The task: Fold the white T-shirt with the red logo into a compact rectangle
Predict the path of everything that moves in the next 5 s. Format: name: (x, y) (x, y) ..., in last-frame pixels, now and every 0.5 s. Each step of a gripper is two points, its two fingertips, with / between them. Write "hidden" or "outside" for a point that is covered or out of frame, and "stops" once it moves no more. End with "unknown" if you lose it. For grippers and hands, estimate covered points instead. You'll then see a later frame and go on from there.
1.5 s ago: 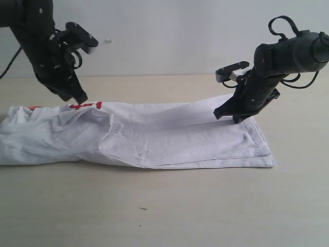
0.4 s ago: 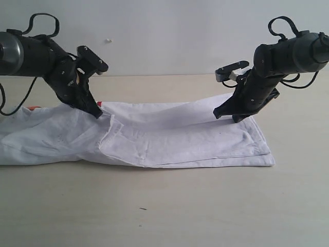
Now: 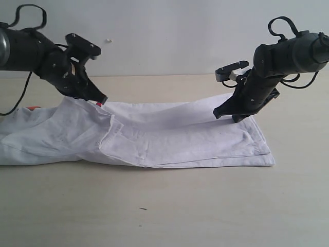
white T-shirt with red logo: (136, 134) (136, 136) (137, 138) (137, 141) (140, 145) (141, 147) (141, 147) (143, 147) (149, 146) (169, 147) (190, 148)
robot's left gripper: (85, 93)/(86, 93) (89, 147)/(90, 147) (76, 149)/(76, 149) (47, 161)/(47, 161) (37, 149)/(38, 149) outside/(4, 116) outside/(16, 133) (6, 142)/(19, 137) (35, 109)/(38, 108) (136, 65)/(139, 64) (218, 105)/(238, 106)
robot's right gripper: (234, 121)/(234, 121) (234, 105)/(234, 105) (228, 102)/(228, 102) (226, 126)/(226, 126) (234, 137)/(234, 137) (233, 117)/(237, 116) (233, 117)/(237, 116) (233, 117)/(237, 116) (227, 88)/(232, 87) (232, 28)/(258, 28) (256, 3)/(286, 1)

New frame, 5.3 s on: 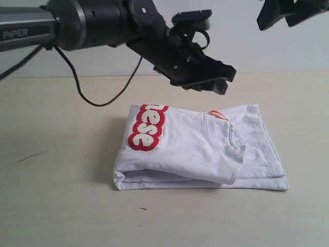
white T-shirt with red logo: (198, 149) (198, 149) (198, 149) (197, 149) (199, 144) (230, 141) (261, 138) (267, 139) (266, 141) (263, 141) (224, 144)
robot's left gripper: (205, 89)/(228, 93) (115, 52)/(137, 54) (63, 32)/(86, 31) (65, 31)/(87, 30) (66, 30)/(89, 28) (68, 29)/(90, 28) (98, 45)/(118, 44) stops
robot's right gripper: (256, 25)/(286, 22) (249, 114)/(272, 115) (221, 134)/(240, 137) (213, 133)/(229, 136) (225, 100)/(226, 100) (284, 77)/(286, 77) (322, 73)/(324, 72) (315, 95)/outside (267, 100)/(267, 100) (239, 140)/(239, 140) (170, 143)/(170, 142)

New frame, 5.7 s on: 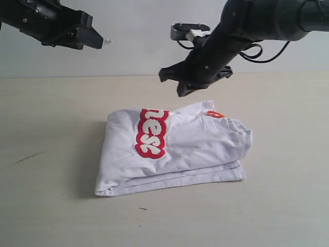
white T-shirt with red logo: (170, 149) (167, 149) (164, 149) (161, 148) (159, 147) (158, 143) (164, 136) (164, 136) (163, 136) (159, 137) (155, 137)
robot's left gripper: (86, 46)/(105, 45) (125, 127)/(138, 135) (111, 165)/(118, 172) (111, 143)/(118, 150) (116, 116)/(124, 122) (117, 114)/(124, 120) (118, 108)/(126, 115) (127, 124)/(135, 130) (107, 165)/(113, 172) (82, 122)/(90, 128) (148, 130)/(151, 132)
robot's right gripper: (177, 93)/(179, 93) (207, 128)/(211, 128) (201, 116)/(204, 115) (202, 108)/(208, 107) (193, 136)/(210, 132) (199, 114)/(199, 113) (191, 82)/(194, 81) (187, 95)/(193, 93) (190, 97)/(190, 97) (190, 86)/(190, 86) (200, 84)/(200, 84)

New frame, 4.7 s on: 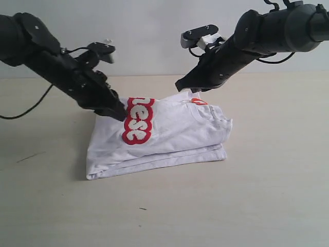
white T-shirt with red logo: (157, 137) (154, 137) (150, 137) (145, 138) (141, 138) (142, 140) (148, 143) (154, 146) (156, 147) (156, 149) (155, 152)
robot's left gripper: (118, 115)/(125, 119) (146, 136)/(146, 136) (112, 142)/(113, 142) (115, 131)/(116, 132) (106, 128)/(107, 128) (124, 142)/(124, 142) (128, 143)/(129, 143) (113, 116)/(113, 117) (104, 133)/(105, 133) (102, 121)/(103, 121) (104, 123)/(104, 123)
robot's right gripper: (191, 88)/(191, 88) (218, 69)/(218, 69) (226, 67)/(226, 67) (227, 61)/(227, 61) (227, 69)/(227, 69) (227, 71)/(227, 71) (221, 66)/(221, 66) (199, 116)/(199, 116) (209, 144)/(209, 144) (214, 161)/(214, 161) (206, 171)/(206, 171)

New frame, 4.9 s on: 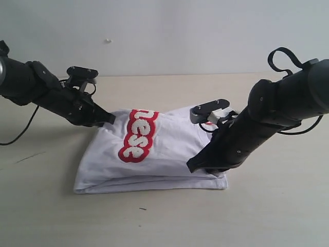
robot's left gripper: (103, 122)/(104, 123) (104, 123)/(105, 123) (102, 95)/(102, 95) (88, 60)/(88, 60) outside outside outside outside outside outside outside
robot's right gripper: (205, 171)/(205, 171) (205, 154)/(206, 154) (207, 105)/(207, 105) (223, 58)/(223, 58) outside outside outside outside outside outside outside

